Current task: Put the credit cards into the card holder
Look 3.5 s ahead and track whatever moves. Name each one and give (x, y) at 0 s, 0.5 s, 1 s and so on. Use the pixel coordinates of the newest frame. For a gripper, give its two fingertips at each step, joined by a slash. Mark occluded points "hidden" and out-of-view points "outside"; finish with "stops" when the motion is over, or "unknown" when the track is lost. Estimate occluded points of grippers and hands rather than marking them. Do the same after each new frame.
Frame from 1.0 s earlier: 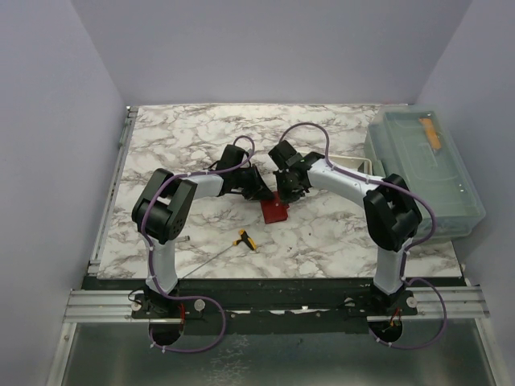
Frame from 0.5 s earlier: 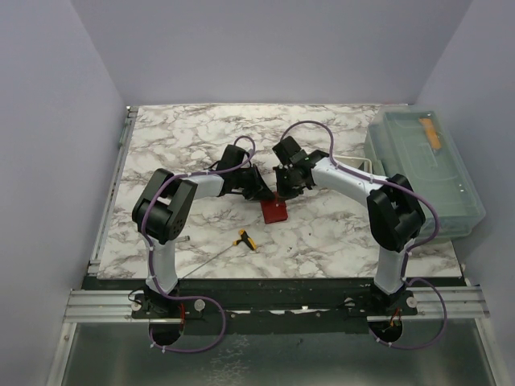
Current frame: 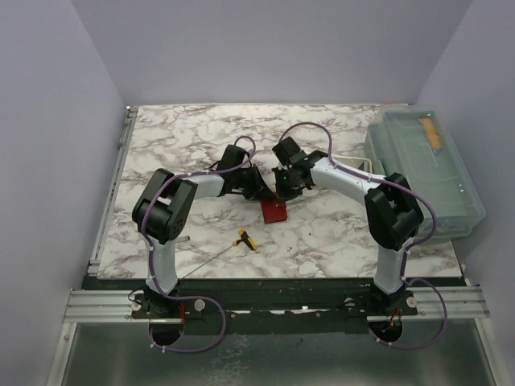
robot's left gripper: (274, 197)/(274, 197) (274, 197)/(274, 197) (274, 197)/(274, 197) (274, 197)/(274, 197) (273, 196)/(274, 196) (269, 184)/(275, 181) (251, 158)/(270, 156) (200, 122)/(227, 129)
robot's right gripper: (277, 202)/(277, 202) (277, 204)/(277, 204) (276, 204)/(276, 204) (277, 203)/(277, 203) (274, 204)/(274, 204) (275, 195)/(282, 194) (300, 156)/(321, 150) (353, 142)/(385, 133)

